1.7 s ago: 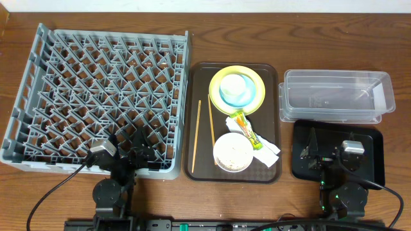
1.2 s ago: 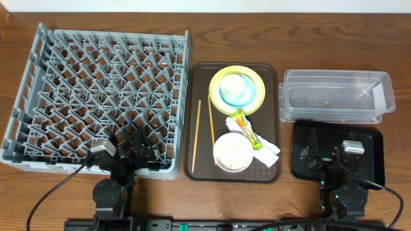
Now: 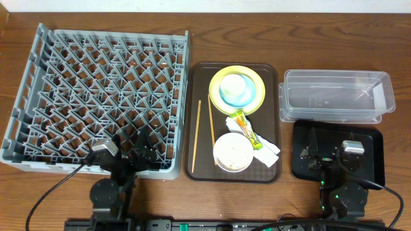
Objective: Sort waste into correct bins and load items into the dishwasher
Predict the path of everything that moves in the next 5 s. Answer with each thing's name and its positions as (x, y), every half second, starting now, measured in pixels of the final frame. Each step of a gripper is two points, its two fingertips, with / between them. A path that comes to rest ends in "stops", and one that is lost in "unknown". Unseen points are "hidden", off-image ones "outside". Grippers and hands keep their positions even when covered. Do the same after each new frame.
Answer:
wooden chopstick: (196, 136) (196, 136) (196, 136) (196, 136) (196, 136) (196, 136) (202, 137) (196, 131) (166, 97) (170, 112) (175, 124)
robot's left gripper: (119, 134)/(146, 128) (125, 125)/(157, 117) (172, 119)/(183, 118) (193, 130)/(207, 133) (195, 133)/(207, 137) (198, 133)/(208, 137) (200, 136)/(206, 137) (201, 137)/(202, 137) (167, 96)/(168, 96) (167, 105)/(174, 106) (180, 109)/(192, 109)

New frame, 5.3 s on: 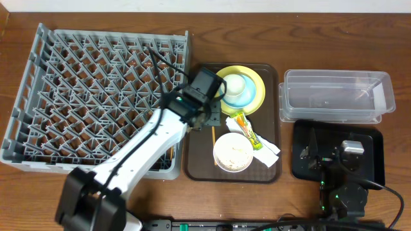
wooden chopstick: (212, 130) (202, 123) (192, 116) (174, 112) (169, 117) stops
robot's left gripper: (205, 113)/(217, 113) (207, 124)/(218, 124) (211, 122)/(212, 122) (174, 102)/(175, 102) (167, 107)/(170, 108) (160, 106)/(176, 108) (143, 99)/(171, 99) (136, 98)/(170, 98) stops
robot's right gripper: (313, 129)/(348, 134) (313, 129)/(348, 134) (313, 129)/(348, 134) (313, 129)/(348, 134) (313, 129)/(348, 134) (313, 129)/(348, 134) (304, 129)/(339, 129) (296, 121)/(332, 116) (254, 129)/(271, 124) (246, 130)/(261, 124) (246, 137)/(258, 132)

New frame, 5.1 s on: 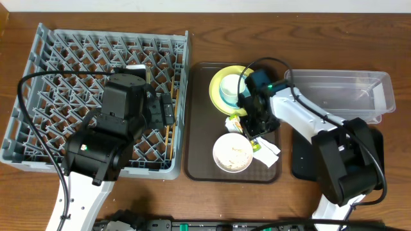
green and orange snack wrapper: (245, 132) (249, 129) (318, 66) (338, 75) (325, 83) (318, 93) (315, 99) stops
white paper napkin: (255, 142) (259, 139) (315, 80) (330, 89) (323, 94) (320, 98) (322, 99) (327, 99) stops
robot's left gripper: (136, 98)/(171, 98) (136, 98)/(171, 98) (136, 98)/(171, 98) (136, 98)/(171, 98) (136, 98)/(171, 98) (136, 98)/(171, 98) (136, 98)/(171, 98) (121, 86)/(158, 82) (103, 89)/(141, 81) stops
robot's right gripper: (245, 137)/(256, 133) (254, 133)/(254, 133) (317, 72)/(317, 72) (339, 83)/(342, 90) (327, 76)/(342, 89) (341, 79)/(341, 79) (336, 83)/(340, 86) (248, 115)/(264, 110) (214, 172)/(224, 160) (215, 172)/(222, 163) (222, 172)/(227, 166)

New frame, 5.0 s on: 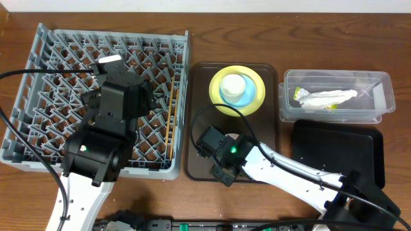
white bowl: (232, 153) (237, 151) (247, 145) (270, 138) (319, 135) (337, 136) (345, 133) (348, 131) (346, 132) (338, 125) (323, 110)
rice and food scraps: hidden hidden hidden hidden (334, 140) (337, 149) (339, 158) stops
robot's right gripper: (222, 172)/(227, 165) (229, 167)/(233, 162) (231, 163)/(231, 163) (260, 136)/(260, 136) (321, 122)/(321, 122) (338, 130)/(338, 130) (353, 132)/(353, 132) (355, 131)/(355, 131) (356, 131)/(356, 131) (360, 129)/(360, 129) (361, 116)/(361, 116)

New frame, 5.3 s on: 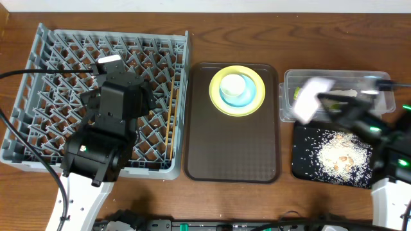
white bowl: (312, 99) (278, 120) (243, 140) (230, 148) stops
white cup: (233, 87) (233, 87) (233, 87) hidden hidden hidden (283, 53) (273, 57) (256, 66) (240, 75) (246, 74)
robot's left gripper: (102, 89)/(140, 81) (102, 89)/(140, 81) (102, 89)/(140, 81) (102, 89)/(140, 81) (102, 89)/(140, 81) (102, 89)/(140, 81) (102, 80)/(141, 71) (182, 63)/(210, 81) (202, 69)/(214, 92) (207, 62)/(214, 89) (217, 71)/(222, 97)
robot's right gripper: (309, 97)/(309, 97) (233, 150)/(233, 150) (217, 155)/(231, 146) (218, 100)/(232, 91) (220, 99)/(225, 94) (225, 80)/(225, 80) (281, 64)/(281, 64) (281, 70)/(281, 70) (260, 81)/(260, 81) (250, 92)/(250, 92) (254, 88)/(254, 88)

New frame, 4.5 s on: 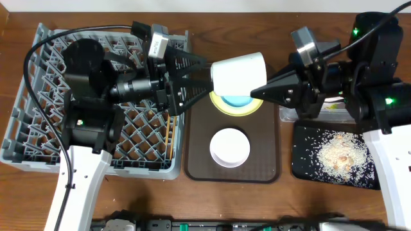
white cup: (240, 75) (246, 74) (248, 68) (228, 81) (215, 73) (170, 66) (134, 96) (128, 123) (132, 127) (137, 131) (140, 135)
robot's left gripper: (207, 62)/(214, 89) (217, 71)/(222, 97) (220, 74)/(222, 102) (220, 77)/(222, 100) (216, 76)/(217, 95) (154, 61)/(160, 66) (117, 109)/(136, 101) (113, 129)/(134, 121) (124, 129)/(144, 123) (122, 130)/(146, 123) (121, 124)/(146, 117)
robot's right gripper: (250, 92)/(250, 92) (254, 88)/(254, 88) (250, 89)/(250, 89) (235, 99)/(235, 99) (241, 109)/(234, 82) (287, 74)/(291, 54) (312, 73)/(337, 71) (315, 74)/(342, 74) (315, 74)/(343, 74) (315, 74)/(343, 74) (303, 77)/(329, 73)

